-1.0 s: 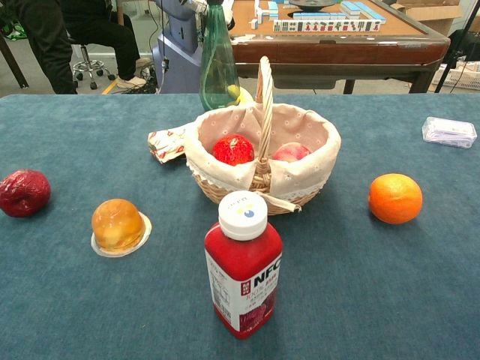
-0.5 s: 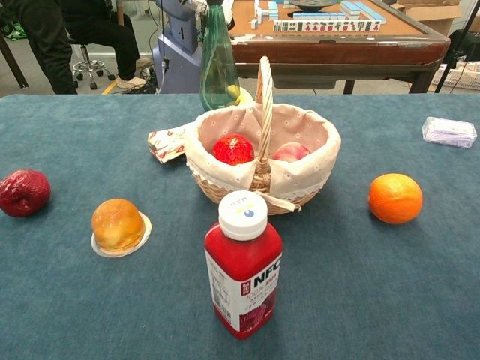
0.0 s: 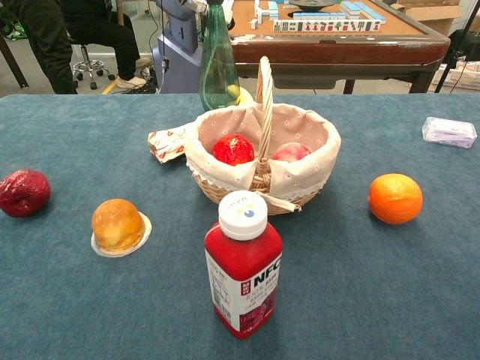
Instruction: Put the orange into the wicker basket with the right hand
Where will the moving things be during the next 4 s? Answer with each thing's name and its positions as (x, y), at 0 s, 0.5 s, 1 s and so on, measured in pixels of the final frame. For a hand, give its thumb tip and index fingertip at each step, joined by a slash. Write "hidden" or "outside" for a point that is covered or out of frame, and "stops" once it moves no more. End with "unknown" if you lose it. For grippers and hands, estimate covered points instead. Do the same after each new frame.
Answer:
orange: (395, 199) (395, 199) (395, 198) (393, 177) (382, 109) (330, 111) (313, 121) (255, 136) (261, 138)
right robot hand: outside (437, 202)/(388, 132) (407, 218)/(362, 158) (401, 201)/(366, 157) (389, 137)/(354, 88) (340, 134)/(306, 86) (333, 132)/(297, 76) (332, 130)/(296, 74) outside

